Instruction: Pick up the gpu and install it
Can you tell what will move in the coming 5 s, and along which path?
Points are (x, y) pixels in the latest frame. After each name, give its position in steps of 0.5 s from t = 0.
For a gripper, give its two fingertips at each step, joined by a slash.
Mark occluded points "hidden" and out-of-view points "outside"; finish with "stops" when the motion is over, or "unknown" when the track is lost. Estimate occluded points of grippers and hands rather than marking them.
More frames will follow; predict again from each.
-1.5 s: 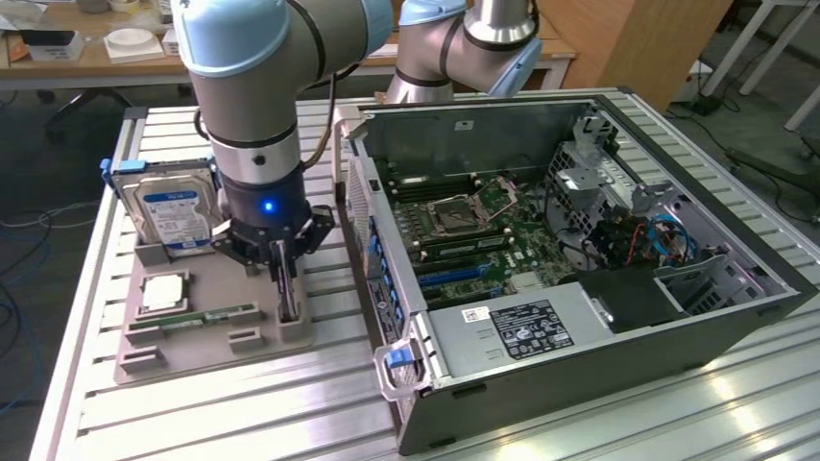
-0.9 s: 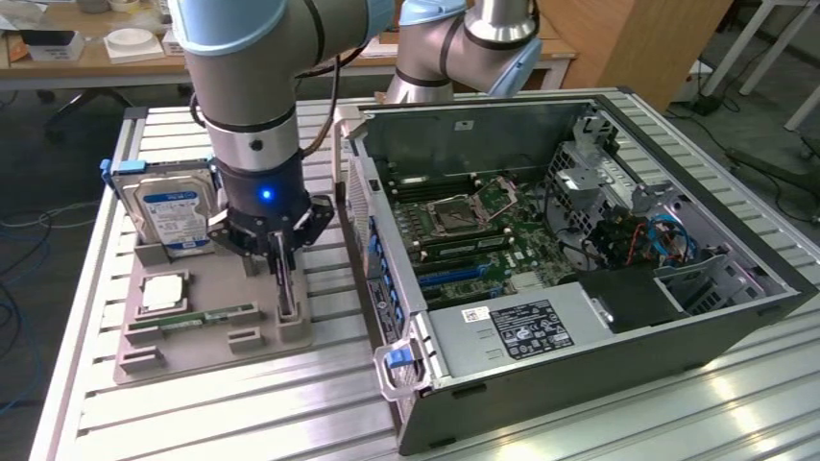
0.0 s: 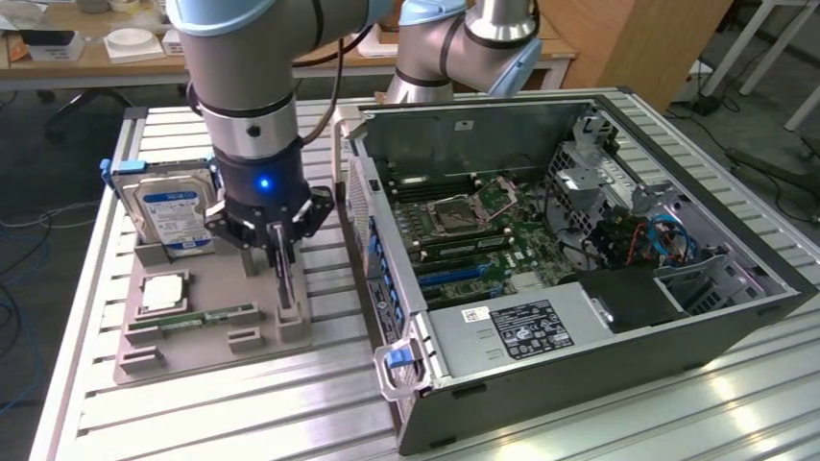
graphics card: (283, 265) (282, 263) (282, 260) (282, 256) (282, 252) (281, 248) (280, 245) (280, 241) (279, 237) (279, 234) (278, 230)
gripper: (289, 260)/(274, 263) (289, 257)/(274, 260) (289, 255)/(274, 258) (289, 252)/(274, 255) (290, 248)/(274, 251) (290, 244)/(274, 247) (290, 241)/(274, 244) (290, 237)/(274, 240) (289, 231)/(273, 234) stops

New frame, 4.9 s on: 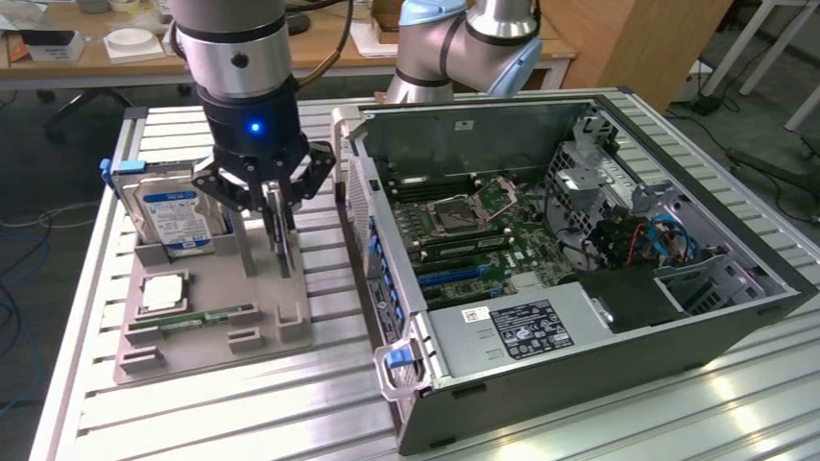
graphics card: (278, 230) (275, 229) (274, 224) (273, 217) (272, 209) (271, 203) (271, 199) (270, 197) (270, 196) (270, 194) (269, 190)
gripper: (288, 226)/(272, 230) (284, 227)/(268, 230) (282, 221)/(266, 224) (281, 215)/(265, 217) (280, 207)/(263, 210) (279, 201)/(262, 204) (279, 197)/(261, 200) (278, 195)/(261, 198) (278, 194)/(261, 197) stops

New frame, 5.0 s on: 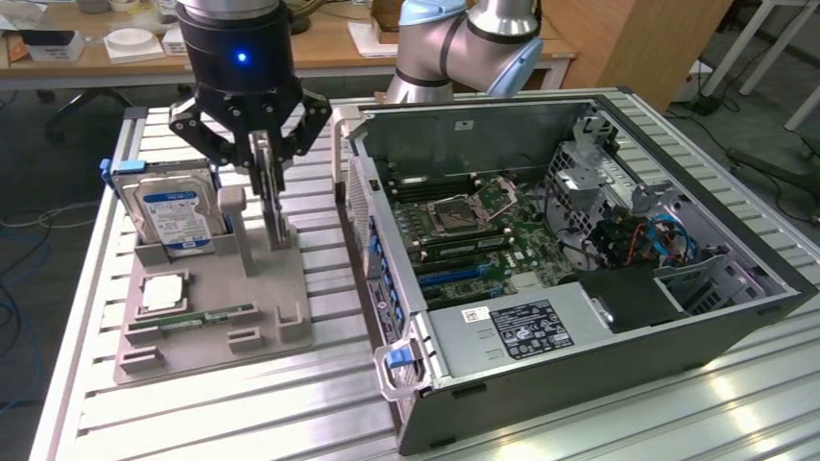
graphics card: (269, 190) (268, 182) (267, 175) (266, 168) (264, 160) (264, 156) (263, 154) (263, 152) (263, 150) (273, 149) (283, 148)
gripper: (277, 188)/(260, 191) (277, 185)/(259, 187) (276, 178)/(258, 181) (275, 170)/(256, 173) (273, 163)/(255, 165) (272, 154)/(253, 156) (272, 151)/(252, 153) (272, 154)/(252, 156) (274, 153)/(254, 156) (282, 153)/(263, 155) (292, 152)/(273, 154)

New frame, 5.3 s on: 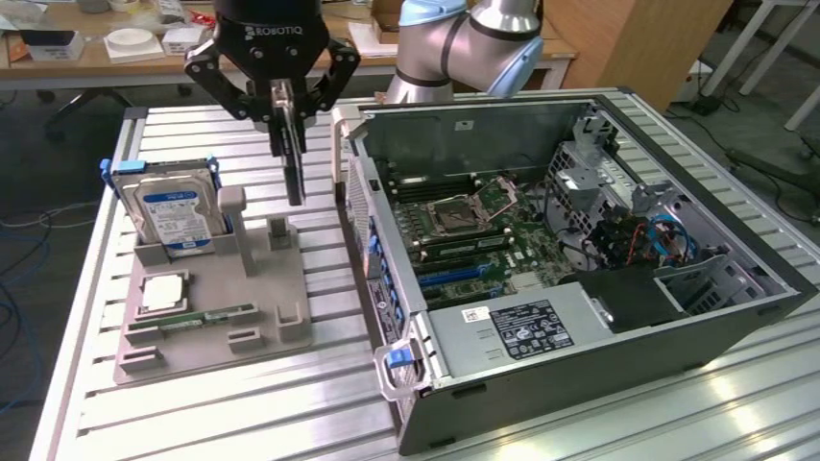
graphics card: (290, 147) (302, 146) (314, 146) (325, 145) (333, 145) (338, 144) (343, 143) (348, 142) (357, 142) (364, 141) (372, 140)
gripper: (298, 151)/(279, 154) (309, 150)/(290, 153) (320, 149)/(301, 152) (329, 149)/(311, 151) (336, 148)/(318, 150) (340, 148)/(323, 150) (346, 147)/(328, 149) (352, 147)/(335, 149) (358, 146)/(341, 148) (365, 146)/(347, 148) (372, 145)/(355, 147)

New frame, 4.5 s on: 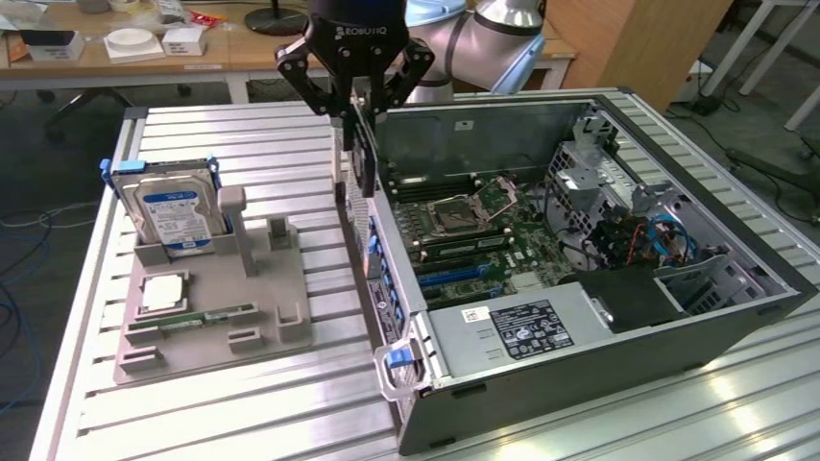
graphics card: (364, 141) (372, 140) (380, 139) (388, 139) (396, 138) (404, 138) (412, 138) (418, 137) (422, 137) (428, 136) (432, 136)
gripper: (365, 146)/(347, 148) (372, 145)/(355, 147) (380, 144)/(363, 147) (388, 144)/(371, 146) (395, 143)/(378, 145) (402, 143)/(386, 145) (410, 142)/(393, 144) (415, 142)/(399, 143) (418, 142)/(402, 143) (425, 141)/(409, 143) (431, 140)/(416, 142)

